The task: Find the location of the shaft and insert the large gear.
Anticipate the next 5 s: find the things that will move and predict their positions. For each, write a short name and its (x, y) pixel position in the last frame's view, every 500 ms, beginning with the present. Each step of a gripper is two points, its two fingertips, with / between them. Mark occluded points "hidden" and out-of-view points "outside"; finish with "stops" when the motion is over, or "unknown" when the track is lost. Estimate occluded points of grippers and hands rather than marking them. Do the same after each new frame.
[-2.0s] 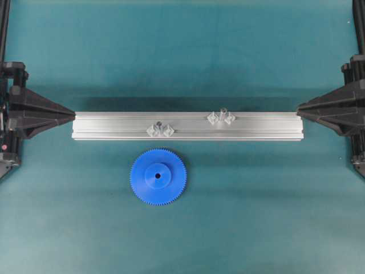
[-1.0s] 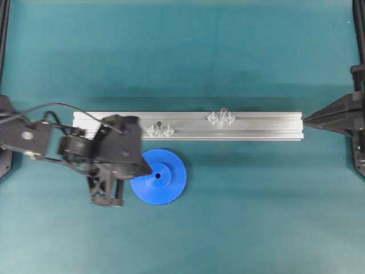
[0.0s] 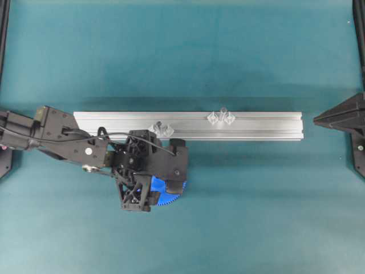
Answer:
robot's left gripper: (171, 164)/(167, 201) (168, 164)/(163, 200) (165, 162)/(160, 198) (162, 156)/(159, 192) (159, 155)/(156, 192) (170, 164)/(167, 200) (169, 163)/(166, 200) (166, 159)/(163, 195) (155, 159)/(153, 195) (162, 160)/(160, 196) (168, 161)/(166, 197)

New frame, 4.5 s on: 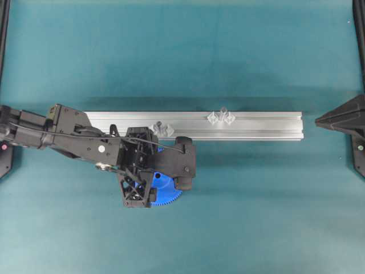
large blue gear: (158, 177) (158, 177) (158, 177) (159, 177) (161, 177) (174, 169) (196, 134) (210, 121) (221, 115) (229, 111) (230, 113)
robot's left gripper: (162, 160)/(160, 196) (168, 161)/(166, 197) (168, 161)/(166, 197) (171, 166)/(170, 195) (172, 165)/(171, 194) (181, 159)/(179, 190) (202, 112)/(200, 145) (235, 99)/(233, 130) (239, 95)/(237, 126) (236, 94)/(234, 125) (231, 104)/(228, 134)

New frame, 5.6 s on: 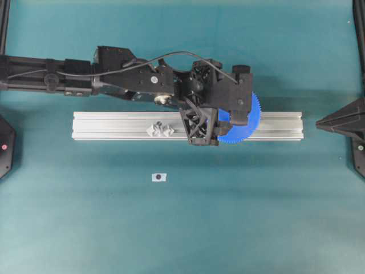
large blue gear: (231, 114) (227, 111) (225, 110) (225, 110) (223, 113) stops
robot's left gripper: (222, 105)/(219, 134) (222, 94)/(220, 123) (221, 87)/(220, 116) (220, 87)/(219, 116) (225, 80)/(225, 117) (227, 77)/(228, 114) (233, 98)/(230, 136) (228, 93)/(230, 133) (211, 88)/(215, 129) (189, 84)/(193, 127) (162, 89)/(164, 131)

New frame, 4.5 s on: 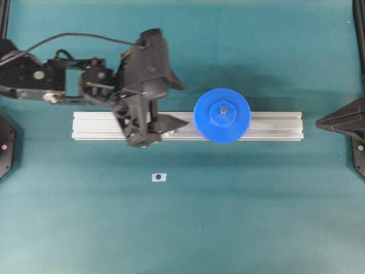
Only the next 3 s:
robot's left gripper: (190, 84)/(193, 126) (163, 88)/(164, 131) (146, 89)/(146, 133) stops

